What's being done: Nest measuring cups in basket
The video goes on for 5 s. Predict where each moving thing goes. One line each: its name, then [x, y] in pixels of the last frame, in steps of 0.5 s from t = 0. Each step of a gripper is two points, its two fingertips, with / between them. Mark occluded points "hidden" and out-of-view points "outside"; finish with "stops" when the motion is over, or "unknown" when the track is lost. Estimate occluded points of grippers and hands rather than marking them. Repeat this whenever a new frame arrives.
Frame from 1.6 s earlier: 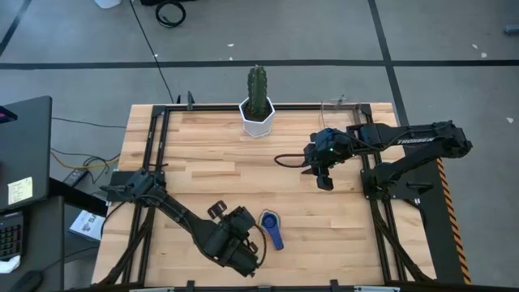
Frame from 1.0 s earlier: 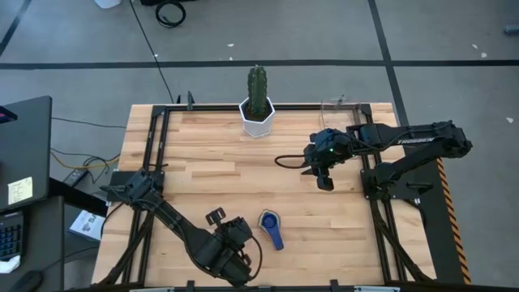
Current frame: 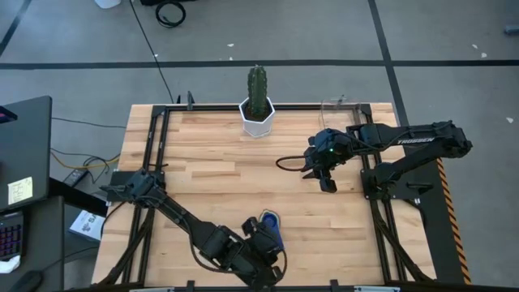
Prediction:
robot's left gripper: [278, 243]/[281, 249] [250, 205]/[255, 209] [242, 196]/[245, 200] [241, 182]/[244, 186] [244, 177]/[247, 181] [252, 210]/[255, 215] [257, 214]/[259, 219] [285, 219]/[287, 224] [316, 217]/[319, 221] [323, 206]/[326, 210] [323, 201]/[327, 204]

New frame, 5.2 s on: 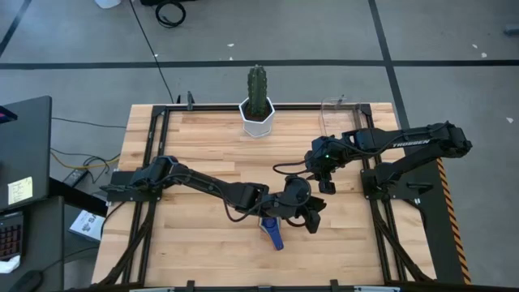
robot's left gripper: [324, 200]/[327, 204] [309, 195]/[312, 200] [252, 167]/[257, 171] [227, 166]/[232, 169] [201, 161]/[206, 164] [187, 153]/[190, 157] [195, 171]/[197, 176] [203, 177]/[205, 183] [207, 184]/[207, 191] stops

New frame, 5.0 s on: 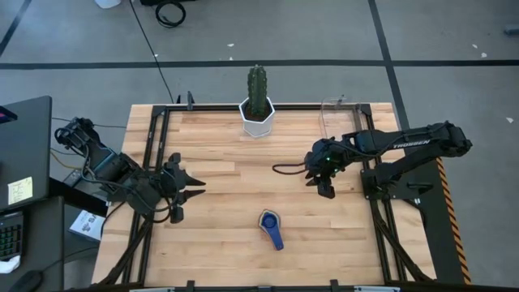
robot's right gripper: [307, 186]/[306, 179] [292, 200]/[293, 195] [293, 207]/[294, 204] [284, 220]/[287, 217] [281, 233]/[285, 231] [280, 231]/[283, 230] [277, 230]/[283, 229] [276, 226]/[288, 227] [272, 230]/[287, 233] [272, 235]/[287, 238] [272, 227]/[290, 230]

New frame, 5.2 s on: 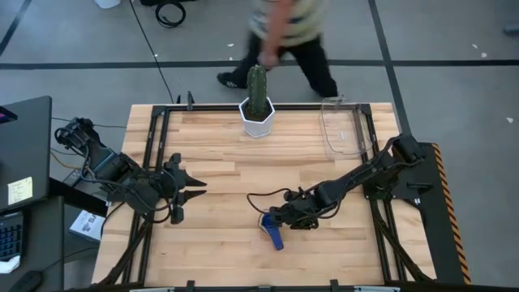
robot's right gripper: [272, 226]/[290, 228] [271, 228]/[289, 231] [272, 226]/[290, 230] [274, 224]/[290, 227] [272, 223]/[288, 226] [273, 223]/[287, 225] [271, 225]/[285, 227] [272, 224]/[283, 226] [273, 225]/[279, 225] stops

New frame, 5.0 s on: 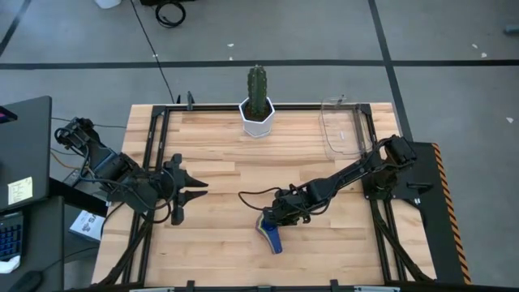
nested measuring cups with blue top: [268, 230] [268, 230] [268, 230] [266, 228] [264, 225] [264, 224] [263, 222] [261, 218] [260, 215] stops
robot's left gripper: [209, 186]/[209, 192] [209, 186]/[209, 192] [209, 186]/[209, 192] [209, 186]/[209, 192] [209, 186]/[209, 192] [209, 186]/[209, 192] [209, 186]/[209, 192] [209, 186]/[209, 192] [209, 186]/[209, 192] [209, 186]/[209, 192] [201, 193]/[201, 199]
robot's right gripper: [273, 224]/[278, 224] [272, 224]/[277, 224] [272, 225]/[277, 225] [268, 223]/[273, 222] [267, 221]/[271, 220] [267, 221]/[271, 220] [266, 218]/[270, 217] [265, 215]/[268, 214] [263, 210]/[267, 210] stops

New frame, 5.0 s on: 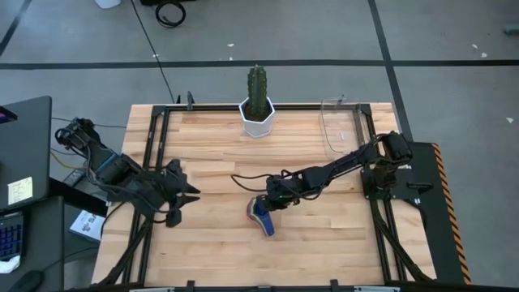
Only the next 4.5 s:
nested measuring cups with blue top: [259, 214] [261, 207] [272, 190] [285, 169] [299, 148] [313, 127] [328, 122] [337, 124] [336, 120] [341, 122]
robot's right gripper: [263, 209]/[267, 209] [263, 202]/[267, 201] [274, 183]/[278, 181] [291, 161]/[296, 159] [302, 142]/[307, 141] [317, 122]/[322, 121] [333, 117]/[337, 116] [342, 119]/[346, 119] [343, 116]/[347, 116] [347, 119]/[351, 120]

